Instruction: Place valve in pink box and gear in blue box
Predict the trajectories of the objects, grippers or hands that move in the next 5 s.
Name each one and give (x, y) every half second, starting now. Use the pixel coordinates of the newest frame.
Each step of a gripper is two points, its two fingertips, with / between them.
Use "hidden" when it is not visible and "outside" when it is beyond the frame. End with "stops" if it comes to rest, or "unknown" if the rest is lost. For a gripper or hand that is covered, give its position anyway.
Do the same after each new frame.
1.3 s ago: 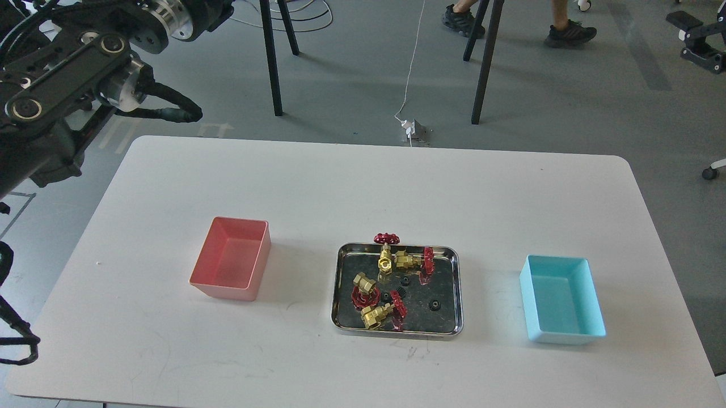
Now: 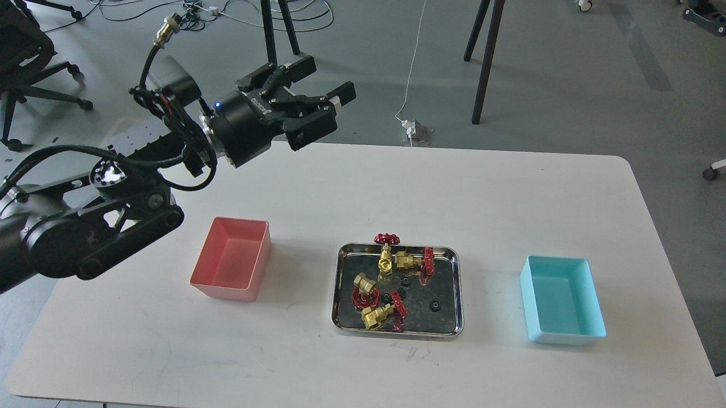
brass valve with red handwheel: (365, 291) (365, 291) (365, 291) (362, 281) (357, 261) (334, 230) (296, 233) (264, 244) (238, 253) stops
robot's left gripper: (348, 107)/(311, 80) (362, 245)/(326, 216) (378, 287)/(341, 266) (381, 293)/(346, 274) (378, 282)/(364, 275) (345, 219)/(336, 216) (242, 219)/(230, 215) (241, 239)/(199, 229) (177, 36)/(166, 75) outside outside
robot's right gripper: outside outside outside outside outside outside outside outside (500, 77)/(530, 95) (461, 299)/(486, 263) (438, 321)/(456, 288)

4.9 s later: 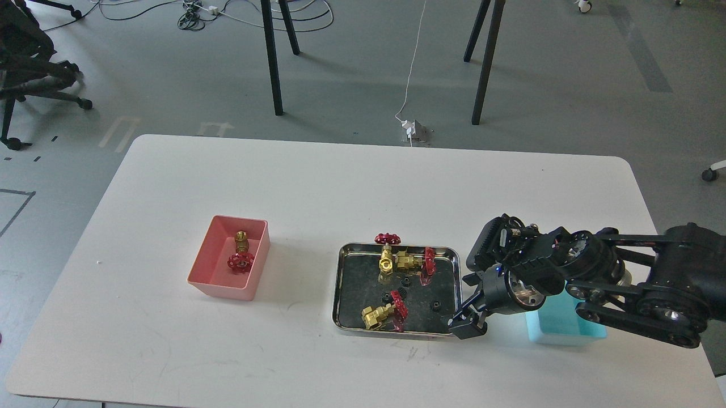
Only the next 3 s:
small black gear: (434, 305) (434, 305) (434, 306) (452, 288) (519, 266) (563, 296) (561, 305)
robot's right gripper: (442, 321)/(461, 286) (427, 321)/(442, 292) (426, 314)/(432, 303) (420, 300)/(421, 298) (549, 267)/(552, 264) (547, 301)/(581, 280) (534, 144)/(565, 155)

